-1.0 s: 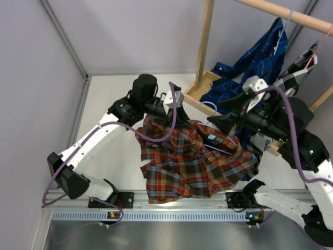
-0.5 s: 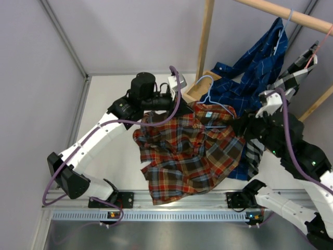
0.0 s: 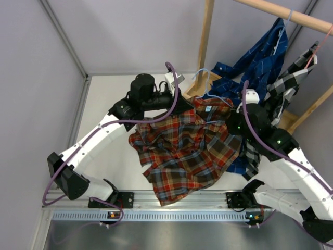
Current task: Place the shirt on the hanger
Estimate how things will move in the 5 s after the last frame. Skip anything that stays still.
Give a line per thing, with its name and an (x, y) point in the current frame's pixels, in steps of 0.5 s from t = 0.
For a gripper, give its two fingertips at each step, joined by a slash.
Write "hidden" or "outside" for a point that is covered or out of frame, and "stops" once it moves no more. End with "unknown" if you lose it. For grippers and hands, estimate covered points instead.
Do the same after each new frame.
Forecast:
red plaid shirt: (185, 147) (183, 142) (180, 136) (178, 145) (180, 151) (185, 154) (185, 154) (190, 157) (195, 156) (219, 127) (231, 108)
light blue hanger: (205, 103) (198, 95) (187, 88) (188, 112) (192, 123) (195, 126) (198, 126) (198, 133) (207, 126) (240, 69) (253, 43)
robot's left gripper: (192, 106)/(193, 106) (190, 101)/(190, 101) (175, 94)/(175, 94) (175, 116)/(175, 116) (178, 125)/(178, 125) (181, 127)/(181, 127) (184, 125)/(184, 125) (186, 130)/(186, 130) (192, 117)/(181, 134) (114, 61)/(134, 61) (106, 104)/(126, 107)
robot's right gripper: (227, 121)/(227, 121) (199, 111)/(199, 111) (194, 115)/(206, 111) (224, 124)/(238, 110) (213, 146)/(218, 130) (209, 149)/(212, 133) (225, 149)/(231, 133) (214, 143)/(215, 140) (221, 136)/(222, 135) (248, 92)/(249, 91) (280, 34)/(281, 34)

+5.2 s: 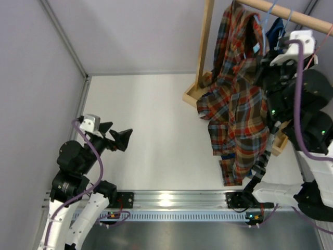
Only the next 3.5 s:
red plaid shirt: (237, 99) (232, 107) (226, 109) (222, 111) (218, 105) (218, 101) stops
light blue hanger: (259, 31) (241, 41) (239, 37) (236, 37) (232, 36) stops
robot's left gripper: (113, 122)/(131, 128) (118, 131)/(135, 136) (119, 132)/(136, 137) (120, 132)/(137, 138) (118, 132)/(135, 136) (108, 131)/(127, 132) (97, 134)/(117, 130) (95, 135)/(114, 130)
robot's right gripper: (259, 54)/(260, 54) (234, 55)/(235, 55) (239, 30)/(240, 30) (225, 45)/(226, 45) (215, 41)/(216, 41) (212, 50)/(234, 59) (231, 106)/(255, 103) (230, 130)/(252, 126)

